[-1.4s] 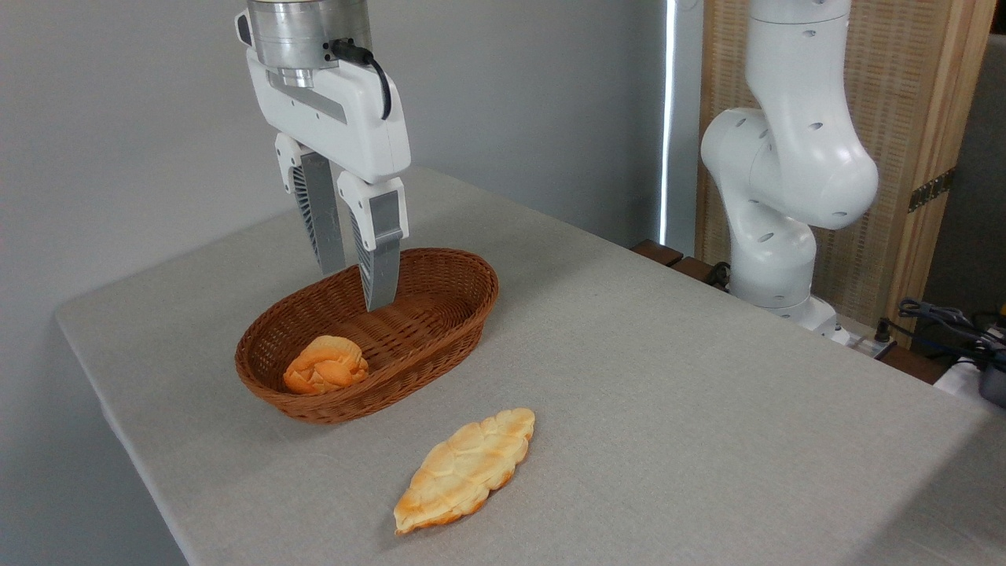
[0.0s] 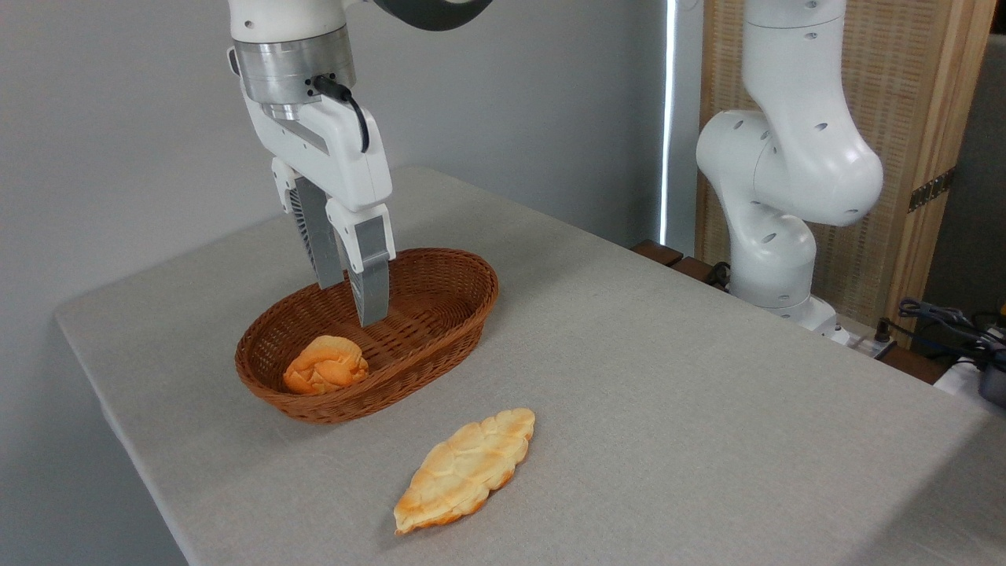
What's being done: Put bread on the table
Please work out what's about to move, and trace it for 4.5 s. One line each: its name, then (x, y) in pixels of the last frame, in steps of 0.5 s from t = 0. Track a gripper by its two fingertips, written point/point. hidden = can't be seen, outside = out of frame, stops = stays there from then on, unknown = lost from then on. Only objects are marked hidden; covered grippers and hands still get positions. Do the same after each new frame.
round orange bread roll: (327, 368) (327, 368) (327, 368) (328, 367) (344, 331) (411, 327) (507, 357) (592, 398) (615, 428) (615, 428)
robot gripper: (371, 322)/(330, 286) (323, 333)/(300, 294) (329, 369)/(324, 328) (333, 379)/(333, 345) (348, 334)/(346, 313) (413, 325)/(408, 308) (503, 357)/(497, 339) (554, 380)/(537, 354) (444, 343)/(407, 301) (409, 333)/(366, 291)

